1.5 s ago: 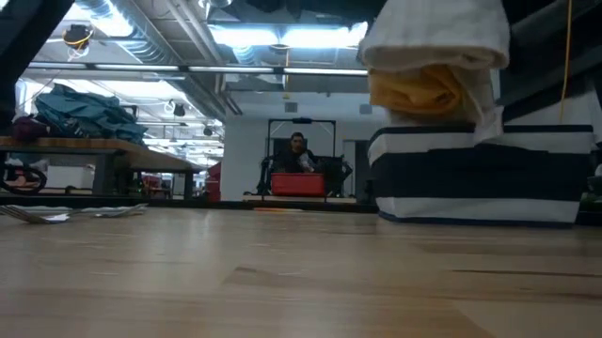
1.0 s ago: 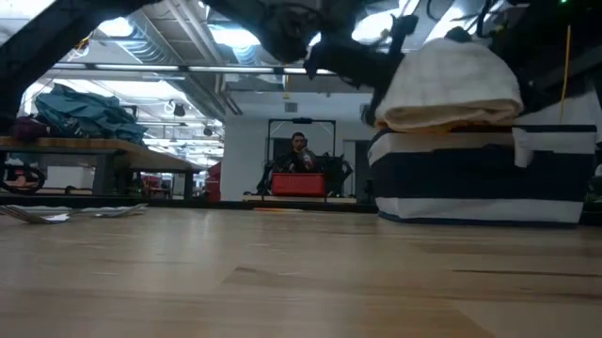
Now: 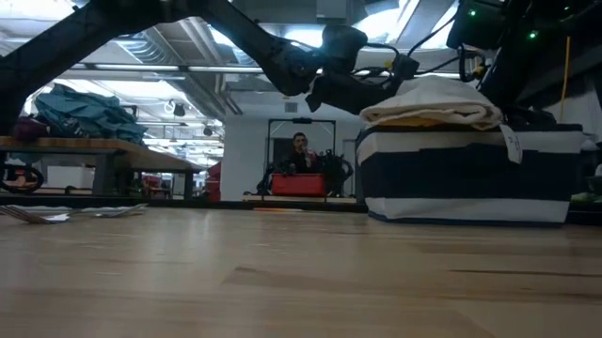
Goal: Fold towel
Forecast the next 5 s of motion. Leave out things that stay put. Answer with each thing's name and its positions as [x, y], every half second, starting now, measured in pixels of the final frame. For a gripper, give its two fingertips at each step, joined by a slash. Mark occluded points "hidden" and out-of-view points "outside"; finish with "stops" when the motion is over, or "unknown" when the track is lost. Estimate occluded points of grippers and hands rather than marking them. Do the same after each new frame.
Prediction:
white folded towel: [434, 116] [425, 123] [416, 129] [416, 133] [419, 136] [419, 139] [407, 148] [404, 151] [399, 154] [392, 144] [375, 156]
navy and white striped basket: [469, 175] [456, 174] [443, 173] [437, 173] [435, 173] [434, 173] [419, 174] [414, 174] [406, 174] [391, 157] [374, 170]
left gripper: [425, 115]/[419, 130] [417, 120]/[411, 133] [409, 125]/[403, 137] [406, 128]/[400, 139] [407, 128]/[400, 140] [408, 127]/[401, 139] [401, 133]/[394, 145] [401, 82]/[397, 98] [415, 14]/[411, 17] outside outside
right gripper: [462, 124]/[468, 135] [456, 116]/[474, 127] [451, 107]/[480, 119] [462, 117]/[487, 121] [461, 120]/[478, 121] [426, 95]/[444, 109] [420, 122]/[449, 129] [418, 123]/[449, 129] [415, 137]/[432, 143] [412, 147]/[424, 153] [389, 121]/[410, 134]

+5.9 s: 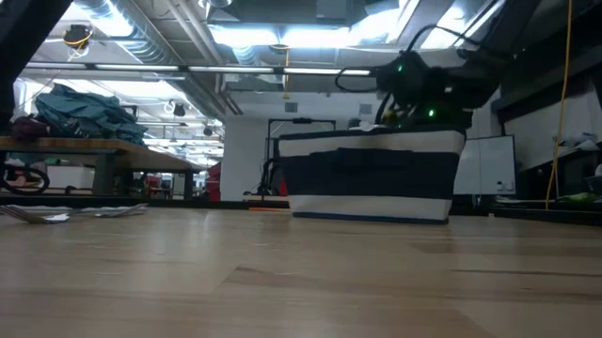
right gripper: [388, 153]/[400, 160] [364, 145]/[381, 156] [341, 137]/[363, 152] [362, 148]/[376, 158] [350, 147]/[367, 158] [353, 110]/[371, 124] [376, 149]/[391, 157] [368, 154]/[385, 164] [347, 109]/[361, 125] [342, 120]/[356, 133] [345, 150]/[360, 160]

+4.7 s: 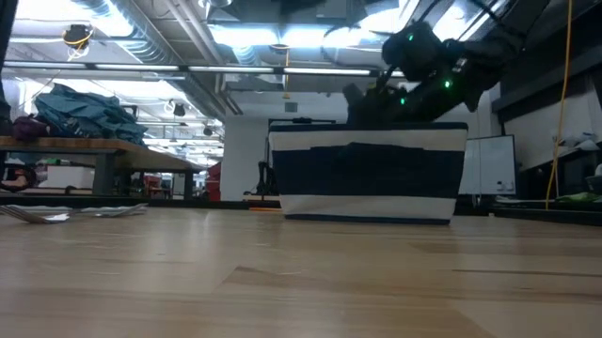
left gripper: outside [261, 59]/[229, 56] [222, 19]/[188, 9] outside outside outside [174, 46]/[182, 66] [173, 93]/[179, 107] [170, 141]/[172, 150] [167, 147]/[169, 156] [167, 147]/[169, 156]
right gripper: [343, 144]/[357, 154] [346, 155]/[361, 164] [352, 52]/[365, 74] [405, 43]/[409, 68] [457, 34]/[453, 63] [482, 39]/[468, 70] [469, 73]/[457, 102] [463, 93]/[459, 114] [461, 115]/[464, 130] stops

